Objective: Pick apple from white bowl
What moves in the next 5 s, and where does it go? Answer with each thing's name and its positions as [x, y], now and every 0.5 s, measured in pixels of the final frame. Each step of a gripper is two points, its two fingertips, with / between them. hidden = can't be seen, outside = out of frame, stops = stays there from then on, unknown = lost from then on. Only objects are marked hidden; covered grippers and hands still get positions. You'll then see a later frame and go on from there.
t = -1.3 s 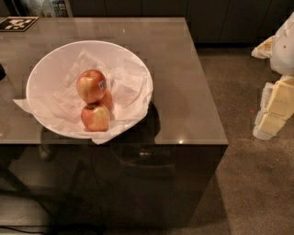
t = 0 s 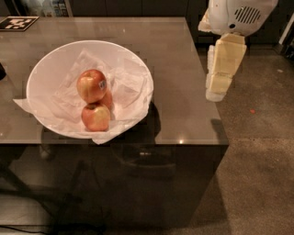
robot gripper: [214, 98]/[200, 29] [196, 90]/[184, 25] [178, 83]/[168, 21] [162, 80]/[152, 20] [144, 83]/[134, 25] [116, 89]/[103, 37] [105, 94]/[91, 44] [103, 98]/[90, 48] [105, 107]/[94, 58] [102, 104]/[95, 65] [99, 101]/[96, 73]

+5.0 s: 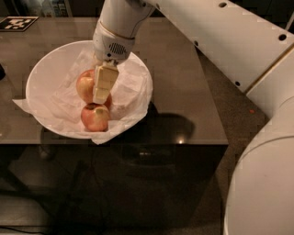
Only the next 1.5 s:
red apple with sticker: [91, 86] [91, 86] [90, 83] [89, 79]
robot gripper: [99, 101]/[96, 73] [98, 99]/[96, 74] [97, 96]/[95, 70] [97, 93]/[94, 67]

